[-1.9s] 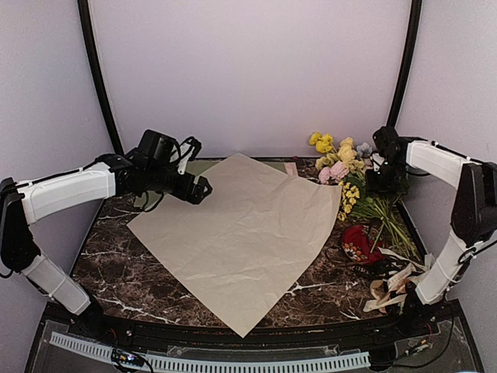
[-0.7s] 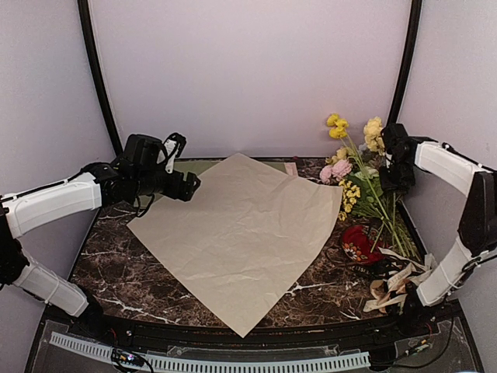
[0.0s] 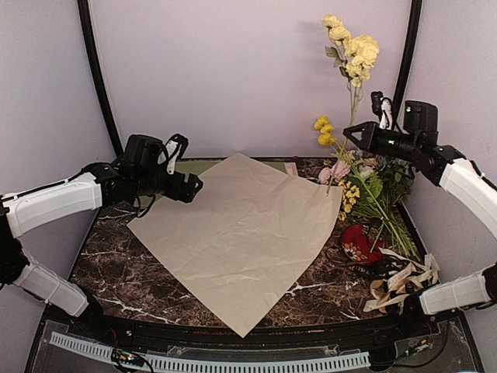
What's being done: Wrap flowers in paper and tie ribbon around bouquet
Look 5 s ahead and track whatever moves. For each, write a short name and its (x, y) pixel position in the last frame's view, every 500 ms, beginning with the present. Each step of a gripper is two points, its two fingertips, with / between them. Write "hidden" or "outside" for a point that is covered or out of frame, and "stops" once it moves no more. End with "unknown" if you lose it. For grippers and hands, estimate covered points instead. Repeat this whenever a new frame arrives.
cream flower stem: (350, 79) (252, 142) (243, 165) (235, 186) (234, 191) stops
long-stemmed yellow poppy: (352, 170) (350, 170) (350, 170) (350, 170) (350, 170) (350, 171) (355, 165) (372, 138) (385, 105) (311, 118) (251, 151)
robot's left gripper: (175, 175)/(202, 184) (176, 176)/(203, 185) (178, 177)/(204, 186) (179, 180)/(205, 189) (179, 182)/(206, 192) (179, 184)/(205, 194) (179, 185)/(205, 195) stops
robot's right gripper: (343, 131)/(344, 132) (257, 180)/(258, 180) (241, 208)/(243, 209) (272, 185)/(281, 185) (344, 161)/(361, 160) (338, 157)/(351, 154) (339, 159)/(345, 157) (351, 144)/(352, 143) (393, 74)/(394, 74) (323, 68)/(324, 69) (234, 131)/(235, 131)

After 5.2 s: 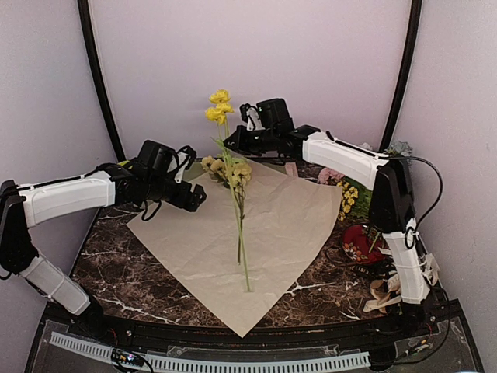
long-stemmed yellow poppy: (230, 167) (226, 177) (226, 188) (221, 200) stops
bunch of small yellow flowers: (358, 204) (358, 204) (358, 204) (358, 204) (358, 204) (357, 205) (357, 207) (357, 205) (358, 201) (365, 179) (374, 121)
robot's left gripper: (179, 187)/(205, 197) (179, 187)/(206, 198) (180, 188)/(206, 199) (180, 189)/(206, 199) (180, 189)/(206, 199) (181, 190)/(206, 201) (181, 193)/(207, 204) stops
robot's right gripper: (226, 144)/(227, 144) (225, 158)/(226, 158) (226, 171)/(228, 171) (226, 164)/(235, 164) (272, 142)/(284, 141) (374, 188)/(389, 189) (372, 210)/(386, 209) (362, 211)/(379, 208) (367, 215)/(375, 213) (381, 189)/(382, 188) (384, 137)/(386, 137)

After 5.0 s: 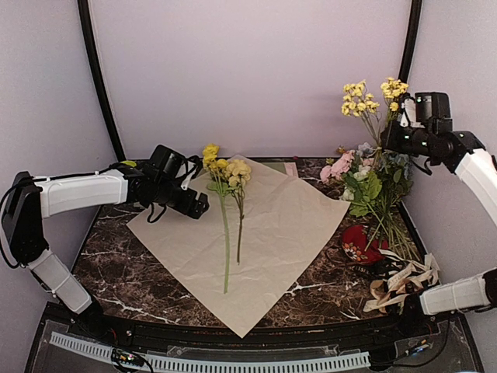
bunch of small yellow flowers: (375, 117) (253, 155) (224, 189) (223, 198) stops
blue hydrangea stem: (396, 173) (396, 173) (396, 173) (396, 173) (396, 173) (396, 173) (395, 173) (393, 173) (399, 160) (418, 121) (391, 103)
robot's right gripper: (380, 135)/(381, 136) (249, 176)/(250, 176) (229, 206)/(231, 206) (233, 196)/(246, 195) (341, 169)/(351, 168) (374, 209)/(383, 206) (380, 203)/(388, 202) (391, 193)/(404, 198) (390, 198)/(391, 199) (406, 173)/(407, 173) (417, 125)/(418, 126)

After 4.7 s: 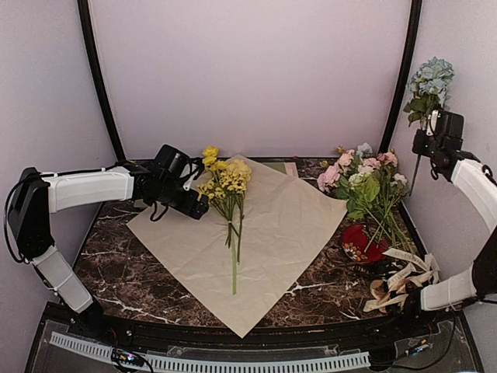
blue hydrangea stem: (427, 103) (358, 103) (276, 162) (252, 183) (255, 188) (265, 193) (270, 195) stops
dusty pink rose stem: (390, 194) (390, 194) (390, 194) (390, 194) (390, 194) (390, 194) (390, 194) (389, 194) (390, 193) (403, 170) (413, 142)
pink peony stem: (348, 190) (348, 190) (348, 190) (348, 190) (348, 190) (348, 190) (348, 190) (348, 190) (348, 190) (367, 161) (401, 137)
robot's right gripper: (422, 138)/(423, 138) (366, 123)/(367, 124) (260, 197)/(261, 198) (243, 209)/(244, 210) (246, 214)/(252, 216) (261, 198)/(275, 199) (375, 162)/(384, 164) (382, 192)/(388, 194) (384, 196)/(386, 196) (402, 166)/(403, 166) (413, 141)/(415, 142)

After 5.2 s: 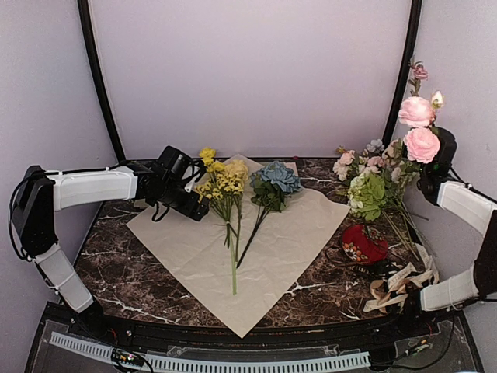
dusty pink rose stem: (413, 134) (409, 106) (338, 114) (265, 172) (247, 204) (246, 211) stops
pink peony stem: (418, 138) (378, 231) (361, 270) stops
robot's left gripper: (182, 199)/(207, 211) (182, 199)/(207, 211) (182, 199)/(207, 211) (182, 199)/(207, 211) (181, 198)/(207, 210) (185, 193)/(209, 206) (190, 204)/(209, 217) (186, 235)/(204, 247) (197, 230)/(214, 243) (223, 277)/(216, 312) (231, 292)/(218, 320)
robot's right gripper: (411, 130)/(413, 130) (411, 116)/(412, 117) (354, 89)/(355, 89) (251, 184)/(252, 184) (243, 190)/(251, 194) (268, 178)/(281, 177) (302, 215)/(315, 212) (300, 233)/(312, 229) (298, 228)/(309, 225) (271, 244)/(280, 238) (266, 263)/(274, 258)

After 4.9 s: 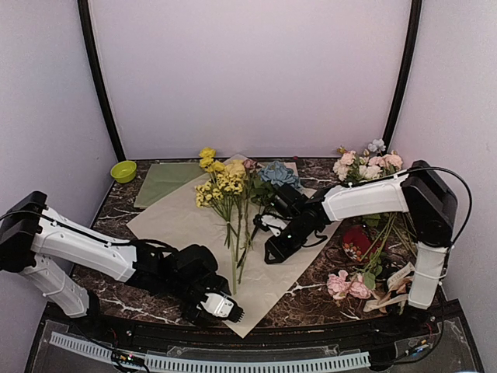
beige wrapping paper: (238, 232) (238, 230) (238, 228) (238, 227) (238, 226) (238, 226) (237, 226) (237, 226) (238, 224) (239, 220) (239, 219)
bunch of small yellow flowers: (222, 199) (222, 199) (222, 199) (222, 199) (222, 199) (222, 199) (223, 199) (223, 199) (223, 198) (223, 190) (222, 189)
robot's left gripper: (230, 294)/(215, 323) (235, 283)/(227, 305) (231, 291)/(231, 292) (230, 287)/(230, 287) (229, 287)/(229, 287) (230, 276)/(226, 295) (220, 270)/(215, 300) (227, 273)/(224, 298) (224, 277)/(224, 278) (225, 258)/(225, 259) (222, 258)/(222, 258)
robot's right gripper: (266, 262)/(275, 256) (264, 264)/(272, 258) (266, 268)/(273, 262) (276, 259)/(279, 244) (272, 293)/(266, 270) (267, 282)/(267, 280) (269, 267)/(269, 266) (270, 267)/(270, 266) (274, 270)/(274, 269) (279, 260)/(279, 259) (278, 260)/(282, 256)

